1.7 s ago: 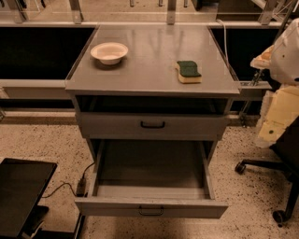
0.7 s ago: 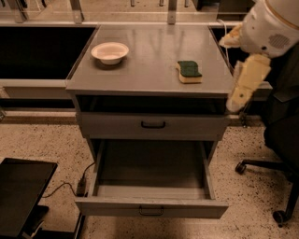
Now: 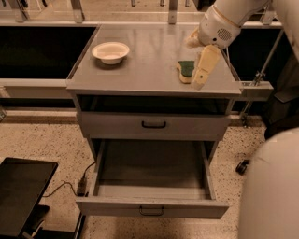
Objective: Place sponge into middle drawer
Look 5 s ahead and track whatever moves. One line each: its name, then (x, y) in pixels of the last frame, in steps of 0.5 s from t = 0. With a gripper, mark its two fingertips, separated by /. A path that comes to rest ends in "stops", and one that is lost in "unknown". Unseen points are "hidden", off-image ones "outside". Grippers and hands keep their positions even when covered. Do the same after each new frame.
robot gripper: (196, 87)/(186, 44) (184, 76)/(181, 34) (181, 70)/(182, 29) (182, 68)/(185, 25) (187, 69)/(193, 28) (182, 76)/(189, 38) (181, 81)/(186, 46) (181, 83)/(185, 50) (180, 83)/(185, 49) (180, 83)/(188, 51) (181, 83)/(190, 52)

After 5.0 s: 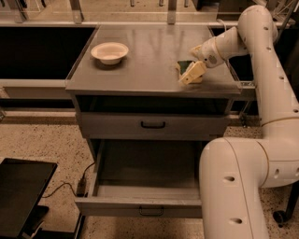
green and yellow sponge: (189, 72) (189, 72) (188, 72) (188, 72) (184, 65) (182, 53) (185, 37) (183, 37) (188, 32) (195, 23) (197, 11)
robot gripper: (181, 83)/(190, 52) (179, 81)/(185, 56) (178, 79)/(183, 58) (177, 77)/(182, 58) (175, 66)/(176, 54) (174, 50)/(172, 44) (177, 32)/(175, 27) (176, 30)/(175, 25) (181, 23)/(180, 18) (187, 15)/(185, 10) outside

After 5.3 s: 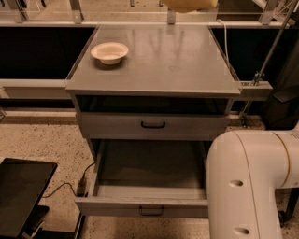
green and yellow sponge: (189, 1) (192, 1) (188, 1) (182, 1) (176, 1) hidden hidden hidden hidden (139, 8) (139, 8)

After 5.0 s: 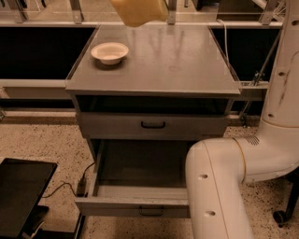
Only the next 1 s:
green and yellow sponge: (139, 8) (143, 30) (146, 52)

